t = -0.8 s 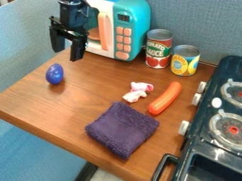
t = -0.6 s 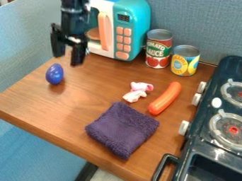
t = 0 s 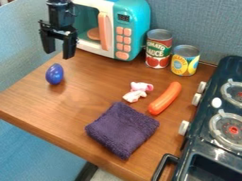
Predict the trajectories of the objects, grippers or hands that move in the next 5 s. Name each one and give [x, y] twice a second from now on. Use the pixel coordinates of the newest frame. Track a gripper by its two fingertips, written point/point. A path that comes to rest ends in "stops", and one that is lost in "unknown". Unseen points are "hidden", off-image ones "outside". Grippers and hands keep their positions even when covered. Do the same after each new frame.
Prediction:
blue-purple toy eggplant: [55, 74] [55, 74] [55, 74] [53, 73] [51, 73] [57, 72] [79, 69] [92, 75] [105, 81] stops
black robot gripper: [50, 52]/[68, 58] [39, 57]/[57, 62] [38, 63]/[57, 67] [40, 71]/[60, 75] [41, 75]/[60, 79] [48, 75]/[65, 79] [71, 71]/[87, 77] [84, 77]/[99, 84] [98, 83]/[111, 91] [96, 82]/[110, 90] [93, 82]/[109, 89]

